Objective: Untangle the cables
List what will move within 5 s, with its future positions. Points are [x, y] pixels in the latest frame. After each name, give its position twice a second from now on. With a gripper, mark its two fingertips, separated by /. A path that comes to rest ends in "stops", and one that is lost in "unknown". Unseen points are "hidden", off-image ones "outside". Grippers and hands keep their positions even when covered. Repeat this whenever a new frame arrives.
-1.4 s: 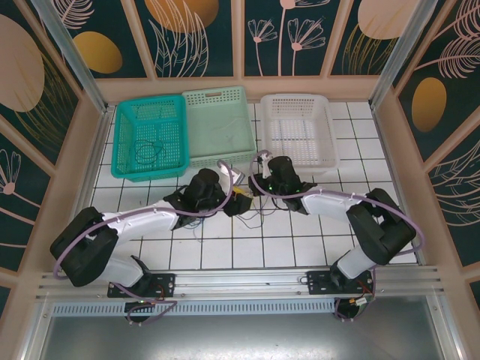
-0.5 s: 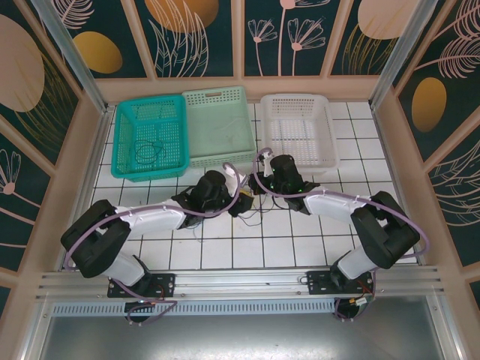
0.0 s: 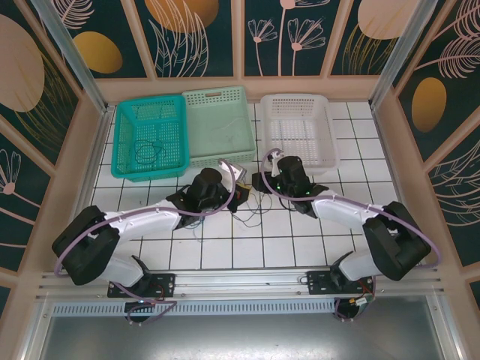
thin black cable: [252, 207] [251, 205] [250, 202] [249, 200] [249, 197] [245, 191] [242, 184] [238, 178] [229, 168] [198, 146] [177, 135]
thin white cable: [253, 196] [255, 196] [257, 196] [259, 196] [264, 194] [269, 195] [271, 196] stops
robot's left gripper: [250, 190]/[250, 190] [251, 188]/[251, 189] [257, 182]/[258, 182] [259, 188]/[260, 188] [257, 183]/[257, 183] [236, 162]/[236, 162] [223, 145]/[224, 145] [212, 137]/[213, 137] [176, 105]/[176, 105] [139, 65]/[140, 65] outside
robot's right gripper: [254, 176]/[263, 175] [268, 189]/[279, 188] [259, 197]/[272, 192] [261, 191]/[271, 186] [273, 188]/[273, 188] [277, 192]/[277, 192] [279, 197]/[280, 197] [282, 195]/[282, 195] stops

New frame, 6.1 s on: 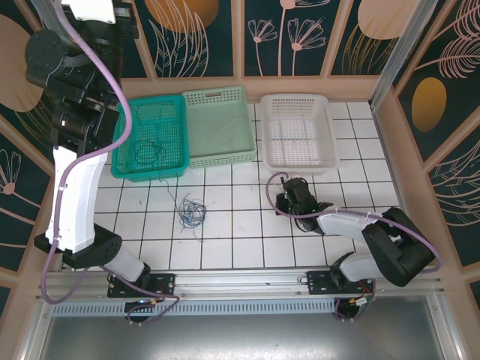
thin black cable: [159, 146] [152, 139] [169, 146] [169, 146] [169, 149] [173, 151] [189, 149] [206, 132] [212, 127] [224, 119] [232, 122]
thin white cable: [275, 197] [267, 199] [261, 199] stops
robot's left gripper: outside [134, 4]/[135, 5] [140, 9]/[141, 10] [142, 10]/[143, 11] [141, 15]/[142, 16] [144, 18]/[144, 18] [151, 63]/[152, 63] [183, 114]/[191, 118] [180, 128]/[207, 142] [158, 138]/[188, 142] [181, 130]/[207, 144]
robot's right gripper: [281, 197]/[281, 197] [269, 198]/[274, 197] [262, 195]/[281, 190] [223, 178]/[244, 165] [192, 175]/[208, 160] [184, 165]/[191, 158] [197, 126]/[198, 126] [208, 90]/[208, 89] [217, 80]/[217, 80] [241, 51]/[241, 51] [236, 54]/[236, 54]

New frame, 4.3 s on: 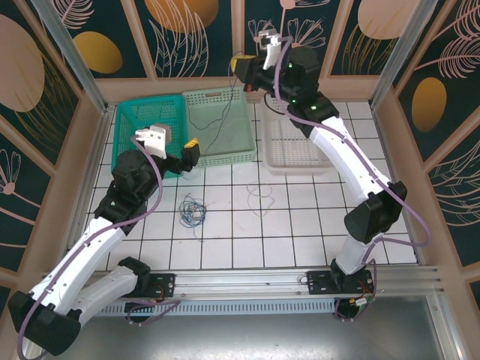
thin black cable: [216, 119] [235, 119] [227, 127] [218, 134] [200, 134] [168, 123] [137, 112] [142, 127] [148, 141] [150, 148] [150, 150]
robot's left gripper: [165, 131]/[194, 140] [169, 134]/[197, 143] [199, 121]/[222, 139] [214, 111]/[235, 129] [225, 120]/[225, 120] [184, 101]/[185, 102] [146, 87]/[147, 87] [142, 91]/[143, 91] [154, 120]/[155, 120] [153, 135]/[177, 132] [135, 153]/[159, 143]
robot's right gripper: [232, 61]/[233, 61] [238, 52]/[239, 52] [225, 55]/[226, 55] [211, 63]/[211, 62] [213, 64]/[214, 64] [219, 86]/[237, 82] [246, 135]/[267, 131] [265, 166]/[283, 165] [268, 181]/[285, 182] [253, 196]/[272, 194] [250, 191]/[268, 188]

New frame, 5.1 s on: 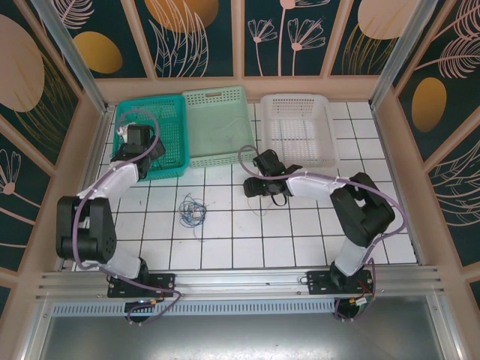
thin white cable: [260, 198] [259, 198] [256, 194] [247, 171] [236, 126] [225, 131] [221, 137] stops
robot's left gripper: [128, 155]/[153, 144] [137, 154]/[161, 145] [166, 142]/[184, 136] [164, 142]/[182, 132] [160, 152]/[178, 142] [159, 163]/[179, 154] [165, 181]/[187, 172] [168, 196]/[190, 187] [168, 197]/[190, 187] [158, 190]/[181, 178] [156, 194]/[177, 181]
robot's right gripper: [249, 189]/[266, 186] [255, 185]/[255, 185] [249, 178]/[249, 178] [241, 153]/[242, 153] [234, 93]/[235, 93] [225, 113]/[228, 113] [217, 115]/[233, 114] [229, 129]/[245, 128] [225, 179]/[236, 175] [204, 200]/[213, 193] [188, 201]/[197, 192]

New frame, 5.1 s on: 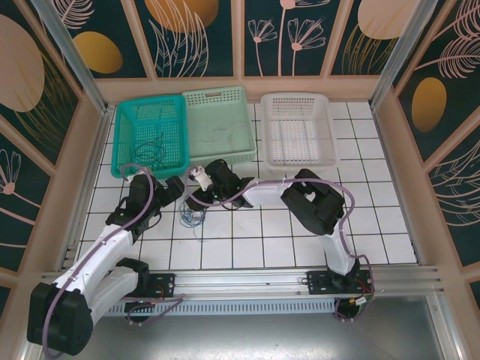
blue cable: [192, 214] [193, 214] [204, 207] [219, 194] [223, 196] [226, 196] [229, 195] [230, 197] [231, 198] stops
dark tangled cable: [192, 211] [193, 211] [204, 208] [220, 199] [224, 204] [226, 205] [228, 205] [229, 205] [231, 205] stops
robot's left gripper: [157, 196]/[177, 183] [158, 196]/[178, 183] [163, 194]/[183, 183] [190, 189]/[208, 185] [204, 184]/[219, 186] [219, 179]/[220, 179] [219, 175]/[219, 175] [217, 170]/[218, 170] stops
robot's right gripper: [188, 201]/[196, 193] [189, 199]/[192, 197] [203, 187]/[203, 187] [220, 172]/[221, 172] [225, 174]/[225, 173] [231, 173]/[233, 172] [251, 186]/[263, 180] [257, 186]/[272, 180] [241, 186]/[256, 176] [224, 172]/[236, 163] [226, 170]/[237, 162]

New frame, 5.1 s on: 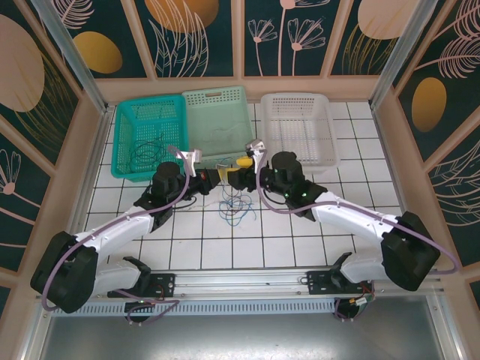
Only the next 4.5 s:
blue cable: [235, 199] [235, 199] [239, 196] [241, 196] [243, 196] [244, 193] [250, 181] [263, 161] [263, 155] [287, 124]
dark tangled cable: [235, 205] [235, 205] [238, 204] [241, 206] [243, 208] [246, 209] [252, 204] [262, 193] [265, 193] [268, 196]
robot's left gripper: [222, 172]/[222, 172] [223, 171]/[223, 171] [204, 168]/[221, 170] [214, 176]/[228, 179] [232, 180]/[244, 184] [234, 173]/[245, 178] [235, 175]/[246, 180] [236, 183]/[246, 187] [248, 182]/[257, 187] [250, 184]/[252, 185]
robot's right gripper: [226, 171]/[237, 162] [225, 170]/[229, 167] [244, 161]/[245, 161] [248, 156]/[249, 156] [251, 154]/[251, 154] [251, 154]/[252, 154] [265, 121]/[265, 120] [286, 90]/[286, 90] [283, 84]/[283, 83] [317, 40]/[317, 40]

